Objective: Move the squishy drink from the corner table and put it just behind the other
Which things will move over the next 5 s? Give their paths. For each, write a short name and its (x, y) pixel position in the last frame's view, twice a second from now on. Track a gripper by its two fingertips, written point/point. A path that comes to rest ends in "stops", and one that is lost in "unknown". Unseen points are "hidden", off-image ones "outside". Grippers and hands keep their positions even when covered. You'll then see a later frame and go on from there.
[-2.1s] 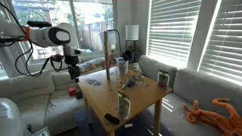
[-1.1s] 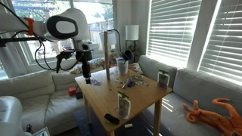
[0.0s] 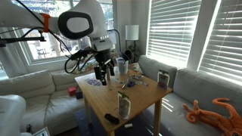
gripper: (105, 85)/(113, 76) (119, 85)/(129, 75) (131, 82)/(140, 71) (164, 87)/(169, 75) (167, 86)/(173, 74) (183, 69)/(188, 57) (180, 70)/(185, 60) (175, 70)/(180, 61) (169, 71)/(174, 65) (167, 74)/(172, 69) (164, 76)/(166, 74)

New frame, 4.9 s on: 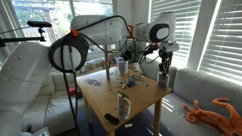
purple drink pouch: (163, 80) (164, 77) (166, 73) (161, 68) (147, 74) (141, 79) (137, 84) (130, 92) (128, 97) (133, 100) (134, 100)
gripper: (165, 76)/(167, 73) (165, 76)/(166, 75) (167, 69)/(168, 67) (162, 62)/(164, 61) (147, 67)/(150, 66) (138, 74)/(141, 73) (138, 77)/(140, 76) (130, 85)/(133, 84) (128, 89)/(131, 88) (135, 92)/(138, 91) (135, 92)/(138, 91)

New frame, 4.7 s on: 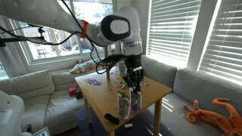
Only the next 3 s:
purple drink pouch: (135, 100) (133, 100) (131, 100) (129, 100) (127, 101) (127, 102) (127, 103)
gripper: (136, 93)/(139, 91) (135, 91)/(137, 90) (132, 91)/(134, 90) (129, 92)/(132, 91) (127, 93)/(130, 92) (129, 95)/(131, 94) (128, 96)/(134, 94)

